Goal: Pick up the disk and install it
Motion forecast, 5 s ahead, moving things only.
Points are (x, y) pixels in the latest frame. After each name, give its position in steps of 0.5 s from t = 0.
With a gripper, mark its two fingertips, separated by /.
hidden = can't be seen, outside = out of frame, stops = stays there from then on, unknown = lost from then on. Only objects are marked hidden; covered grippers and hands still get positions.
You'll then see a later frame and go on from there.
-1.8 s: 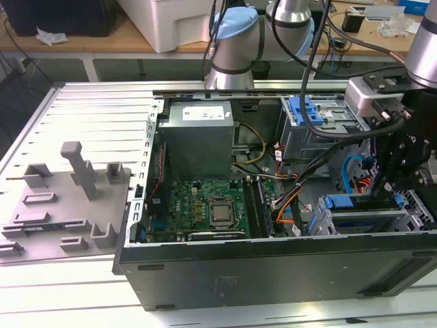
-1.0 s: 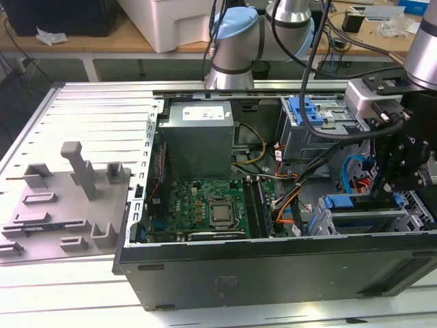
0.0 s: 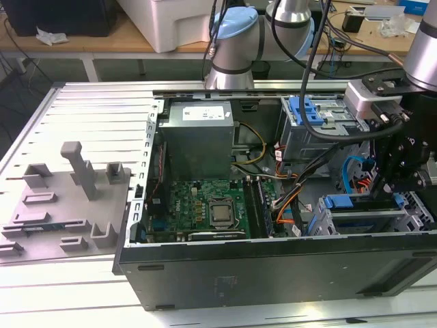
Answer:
gripper: (377, 192)/(380, 195) (377, 192)/(380, 196) (377, 192)/(380, 195) (376, 183)/(386, 199) (376, 182)/(386, 200) (376, 182)/(386, 199) (376, 181)/(387, 198) (378, 179)/(389, 196) (380, 176)/(391, 193) (381, 174)/(393, 191) (385, 170)/(397, 187)

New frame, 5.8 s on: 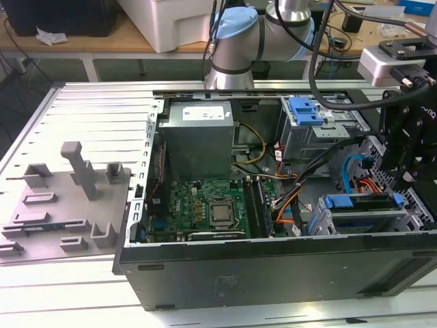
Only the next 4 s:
gripper: (386, 169)/(398, 186) (386, 169)/(398, 186) (385, 165)/(397, 182) (384, 158)/(396, 175) (382, 155)/(393, 171) (378, 154)/(389, 170) (376, 150)/(387, 166) (372, 150)/(382, 166) (372, 152)/(380, 165)

